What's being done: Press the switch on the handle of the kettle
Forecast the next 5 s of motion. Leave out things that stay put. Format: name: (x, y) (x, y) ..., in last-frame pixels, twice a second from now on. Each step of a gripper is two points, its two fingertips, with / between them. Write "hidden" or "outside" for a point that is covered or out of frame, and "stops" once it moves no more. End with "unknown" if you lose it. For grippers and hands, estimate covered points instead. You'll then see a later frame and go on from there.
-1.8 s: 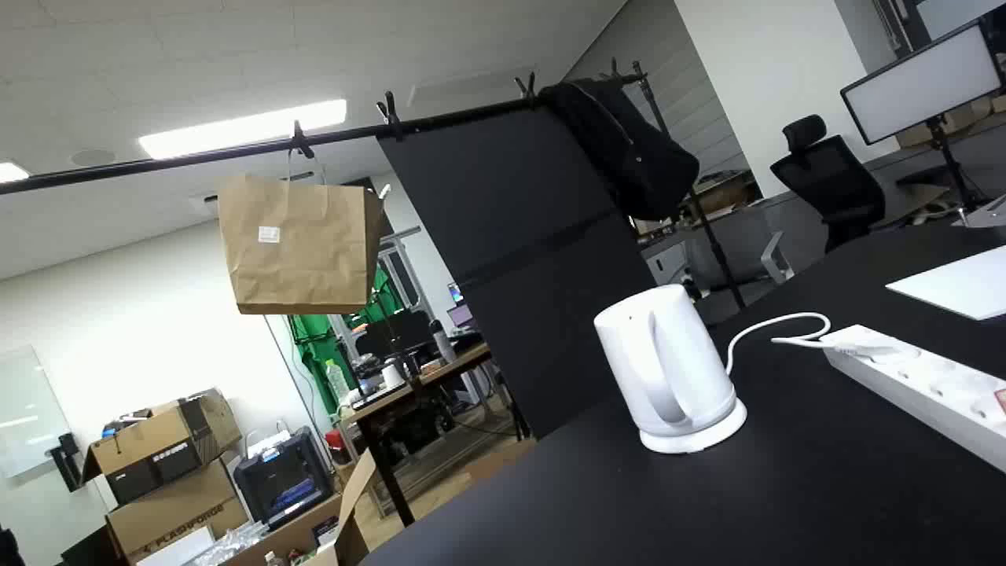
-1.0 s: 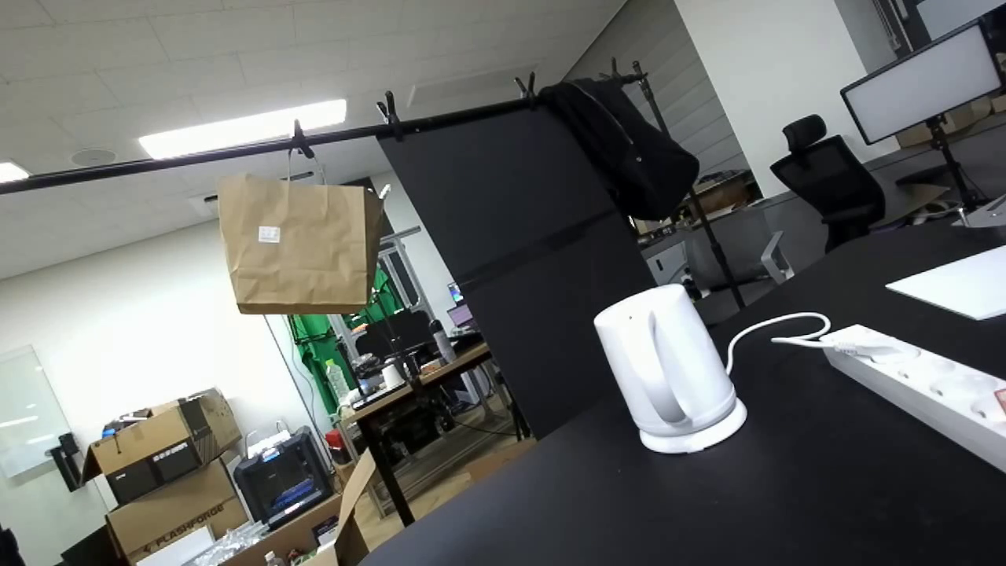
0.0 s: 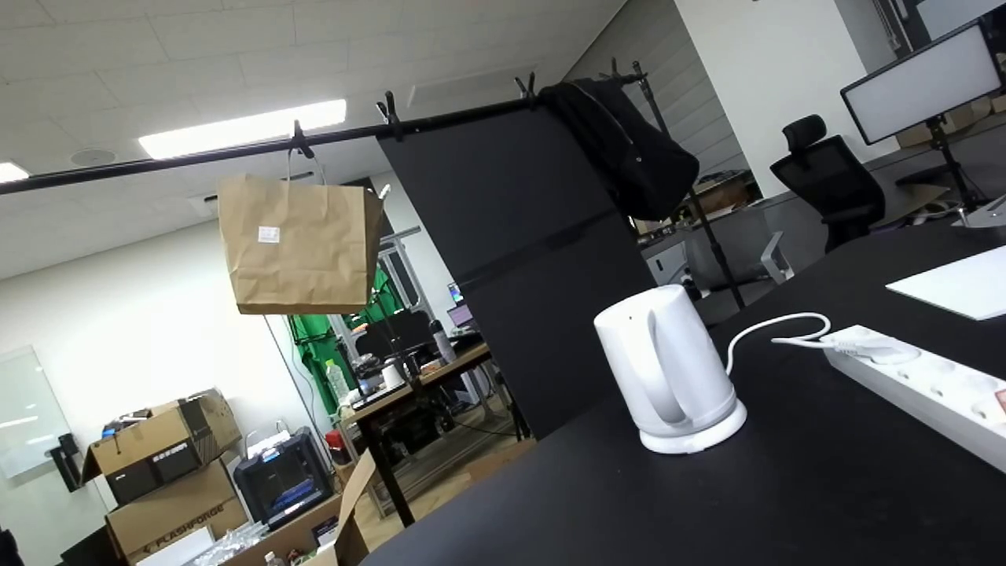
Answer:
black robot gripper: outside outside (718, 31)/(744, 2) (681, 88)/(704, 66) (656, 137)/(667, 129) (643, 179)/(650, 175) (638, 190)/(646, 187) (638, 192)/(646, 189) (632, 225)/(640, 221) (626, 257)/(634, 254) (621, 287)/(629, 284)

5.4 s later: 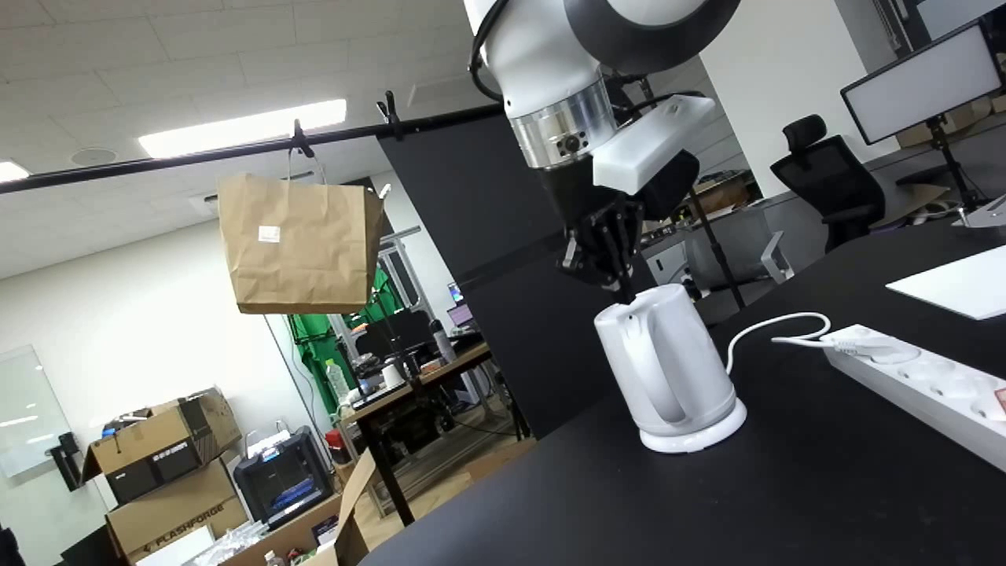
black robot gripper: (624, 303)/(632, 300) (627, 307)/(635, 304) (632, 316)/(641, 313) (632, 315)/(641, 312) (626, 312)/(635, 309) (618, 310)/(626, 307) (626, 318)/(635, 315) (629, 322)/(638, 319) (630, 315)/(639, 312) (602, 272)/(610, 269) (588, 257)/(620, 238)

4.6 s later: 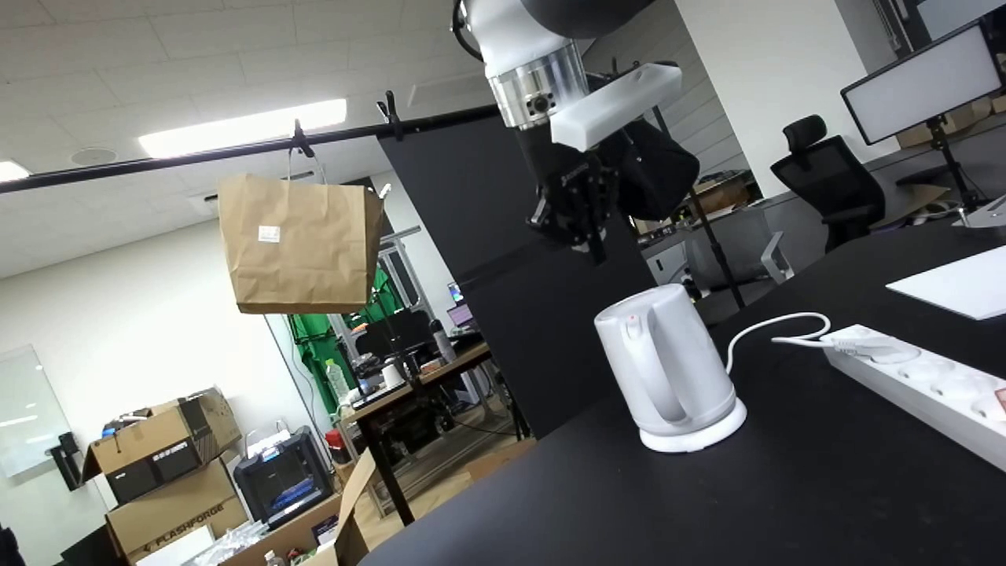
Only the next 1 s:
black robot gripper: (596, 263)/(604, 259) (586, 255)/(625, 233) (576, 248)/(646, 207)

